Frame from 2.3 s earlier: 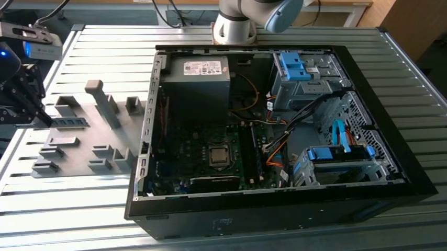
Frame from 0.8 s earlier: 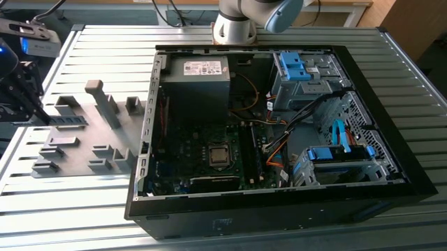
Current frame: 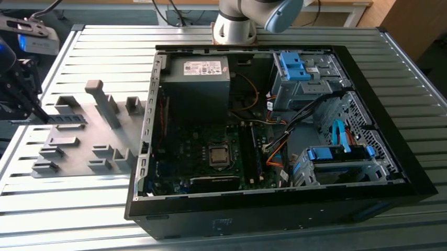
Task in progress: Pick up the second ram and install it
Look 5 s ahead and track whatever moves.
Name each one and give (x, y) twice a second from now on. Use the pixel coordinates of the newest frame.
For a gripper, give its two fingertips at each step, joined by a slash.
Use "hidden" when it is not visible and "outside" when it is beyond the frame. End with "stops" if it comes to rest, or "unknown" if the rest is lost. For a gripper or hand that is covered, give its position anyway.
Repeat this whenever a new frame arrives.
green RAM stick: (48, 120) (47, 119) (47, 119) (46, 118) (45, 118) (45, 117) (44, 116) (43, 116) stops

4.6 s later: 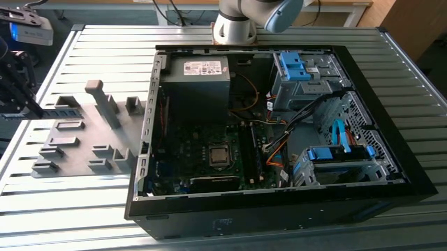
green RAM stick: (42, 114) (41, 114) (41, 113) (40, 112) (39, 112) (39, 111) (38, 111) (37, 110) (36, 109) (35, 107) (34, 105)
gripper: (40, 119)/(39, 121) (40, 119)/(39, 121) (39, 118)/(38, 120) (39, 118)/(38, 120) (39, 118)/(38, 120) (38, 117)/(37, 119) (37, 116)/(36, 118) (36, 115)/(35, 117) (35, 114)/(34, 116) (33, 113)/(32, 114) (32, 111)/(31, 113)

